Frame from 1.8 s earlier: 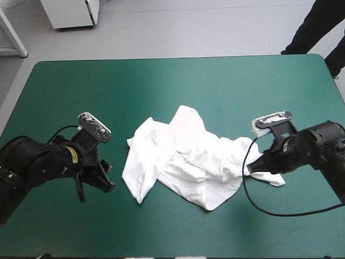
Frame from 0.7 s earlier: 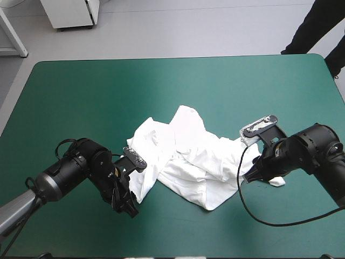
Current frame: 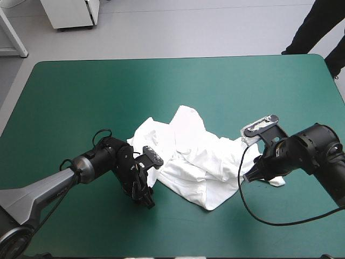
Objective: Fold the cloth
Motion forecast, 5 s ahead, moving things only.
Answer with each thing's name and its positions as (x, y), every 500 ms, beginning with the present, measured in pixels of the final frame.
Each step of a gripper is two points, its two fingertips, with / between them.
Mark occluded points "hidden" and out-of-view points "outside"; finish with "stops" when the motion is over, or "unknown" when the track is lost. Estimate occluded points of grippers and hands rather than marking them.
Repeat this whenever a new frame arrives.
white T-shirt: (195, 158) (195, 158) (195, 158) (195, 158) (195, 158) (195, 158) (195, 157) (199, 146) (200, 112) (196, 108) (192, 126)
left gripper: (151, 192)/(136, 203) (144, 193)/(136, 198) (139, 193)/(136, 195) (139, 193)/(136, 195) (139, 193)/(136, 195) (139, 193)/(136, 195) (137, 188)/(134, 190) (119, 143)/(116, 147) outside outside outside
right gripper: (254, 160)/(265, 180) (251, 146)/(260, 160) (253, 142)/(264, 149) (260, 156)/(276, 154) (261, 164)/(275, 163) (261, 167)/(267, 166) (253, 161)/(256, 160) (260, 113)/(263, 115) outside outside outside

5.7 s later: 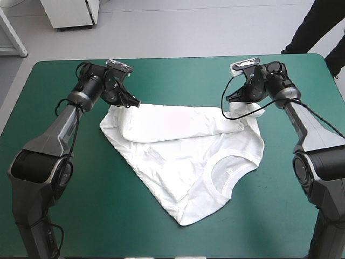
white T-shirt: (188, 151) (188, 151) (188, 151) (188, 151) (188, 151) (188, 151) (188, 151) (188, 151) (187, 150) (187, 150) (189, 135)
left gripper: (123, 104)/(120, 106) (130, 94)/(124, 103) (137, 86)/(129, 102) (165, 170)/(148, 183) (175, 215)/(154, 226) (185, 227)/(161, 233) (189, 226)/(170, 229) (179, 221)/(175, 222) (179, 221)/(174, 222) (179, 220)/(174, 221) outside
right gripper: (247, 101)/(250, 103) (261, 88)/(265, 97) (276, 76)/(280, 93) (281, 108)/(287, 127) (275, 127)/(283, 146) (274, 128)/(282, 148) (275, 128)/(283, 148) (272, 127)/(280, 145) (265, 124)/(270, 135) (257, 120)/(261, 125) outside

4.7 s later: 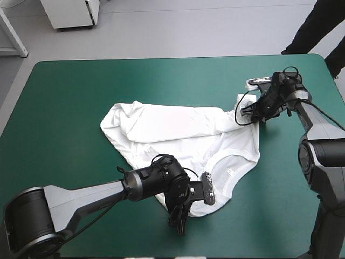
white T-shirt: (187, 150) (190, 126) (194, 102) (196, 96) (189, 117) (185, 130) (193, 141) (193, 150) (193, 156) stops
left gripper: (178, 220)/(174, 221) outside outside outside outside (72, 34)/(69, 39) (115, 51)/(113, 55) (132, 67)/(130, 71) (140, 81)/(137, 87) (142, 84)/(137, 96) (134, 92)/(129, 106)
right gripper: (254, 119)/(257, 121) outside outside outside outside (291, 49)/(293, 54) (272, 57)/(274, 61) (258, 72)/(260, 76) (254, 82)/(256, 88) (258, 79)/(259, 92) (267, 93)/(268, 109)

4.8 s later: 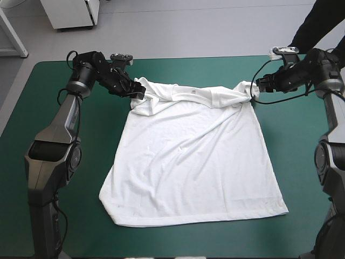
white T-shirt: (193, 156) (193, 156) (193, 156) (193, 156) (193, 156) (193, 156) (195, 156) (195, 156) (195, 156) (191, 156) (182, 119)
left gripper: (141, 84)/(136, 98) (125, 120)/(118, 134) (110, 184)/(100, 203) (112, 183)/(103, 200) (113, 186)/(105, 199) (108, 196)/(104, 199) (112, 201)/(108, 203) (112, 201)/(109, 203) (112, 201)/(109, 203) (112, 180)/(109, 183) (99, 103)/(96, 107)
right gripper: (264, 77)/(264, 92) (267, 112)/(270, 130) (263, 147)/(272, 168) (270, 167)/(279, 188) (275, 174)/(284, 196) (276, 188)/(284, 209) (272, 192)/(279, 211) (270, 194)/(275, 211) (272, 206)/(275, 211) (266, 195)/(268, 198) (273, 109)/(275, 114)

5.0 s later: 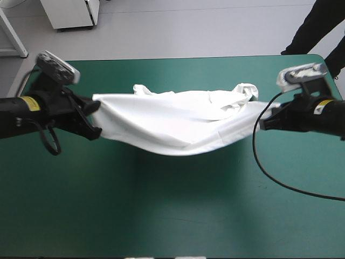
white T-shirt: (182, 119) (160, 117) (182, 101) (176, 27) (181, 47) (183, 78) (183, 100) (184, 109) (187, 125) (188, 140) (189, 145)
left gripper: (99, 103)/(96, 107) outside outside outside (118, 16)/(116, 20) (123, 76)/(121, 80) (119, 122)/(117, 126) (106, 145)/(103, 149) (99, 173)/(96, 176) (97, 200)/(94, 203) (97, 204)/(94, 208)
right gripper: (273, 109)/(275, 114) outside outside outside (258, 27)/(260, 30) (260, 79)/(263, 82) (262, 123)/(265, 126) (269, 147)/(271, 150) (278, 172)/(280, 176) (281, 201)/(284, 205) (282, 215)/(285, 218)

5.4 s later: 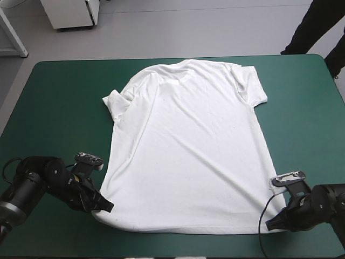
white T-shirt: (190, 149) (191, 150) (192, 151) (192, 151) (192, 151) (192, 151) (192, 151) (192, 151) (192, 152) (190, 146) (188, 133)
left gripper: (98, 208)/(94, 212) (107, 169)/(102, 178) (116, 129)/(111, 144) (120, 121)/(114, 137) (123, 123)/(119, 137) (126, 130)/(123, 137) (128, 134)/(126, 138) (129, 133)/(126, 137) (123, 125)/(120, 128) (105, 101)/(103, 105) (91, 79)/(88, 83)
right gripper: (284, 225)/(286, 229) (274, 175)/(278, 185) (265, 125)/(270, 141) (260, 114)/(264, 130) (255, 113)/(259, 128) (252, 122)/(261, 128) (252, 127)/(262, 127) (255, 127)/(258, 127) (255, 123)/(258, 123) (267, 101)/(270, 103) (280, 80)/(282, 84)

